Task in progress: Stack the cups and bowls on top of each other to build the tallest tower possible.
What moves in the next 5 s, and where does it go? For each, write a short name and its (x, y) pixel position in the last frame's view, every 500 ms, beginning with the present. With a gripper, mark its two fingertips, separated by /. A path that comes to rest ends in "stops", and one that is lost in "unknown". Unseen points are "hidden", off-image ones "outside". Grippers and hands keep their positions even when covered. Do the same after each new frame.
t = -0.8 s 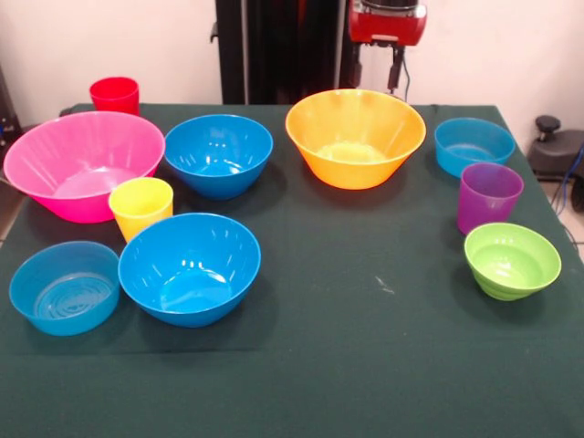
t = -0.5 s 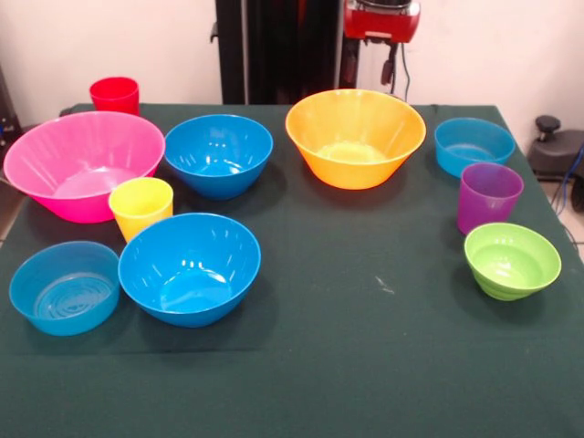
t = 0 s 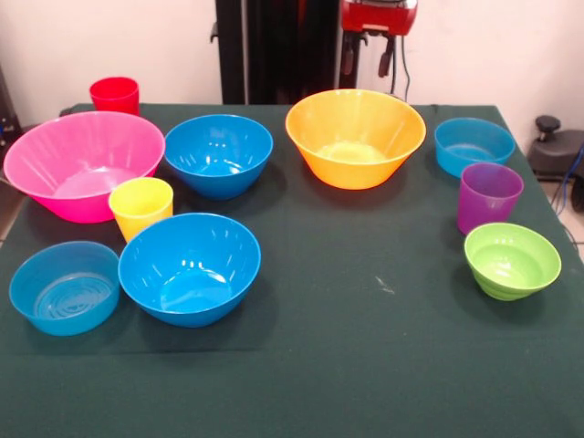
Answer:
gripper: (382, 77)/(354, 73) (380, 73)/(353, 70) (369, 68)/(341, 65) (338, 66)/(310, 62) (321, 66)/(293, 61) (313, 67)/(285, 63) (307, 70)/(280, 65) (305, 72)/(277, 67) (306, 79)/(279, 74) (308, 82)/(281, 77) (309, 83)/(283, 79)

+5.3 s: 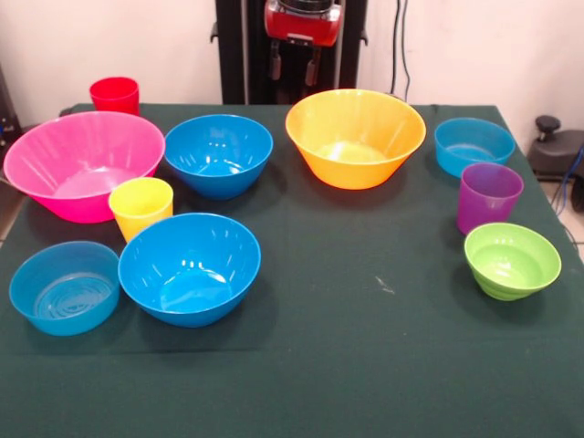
gripper: (309, 83)/(283, 79) (304, 84)/(278, 79) (293, 87)/(266, 82) (286, 87)/(259, 82) (283, 88)/(255, 82) (281, 90)/(253, 84) (278, 91)/(250, 85) (274, 88)/(245, 81) (267, 97)/(237, 90) (246, 117)/(216, 110) (243, 125)/(213, 119)

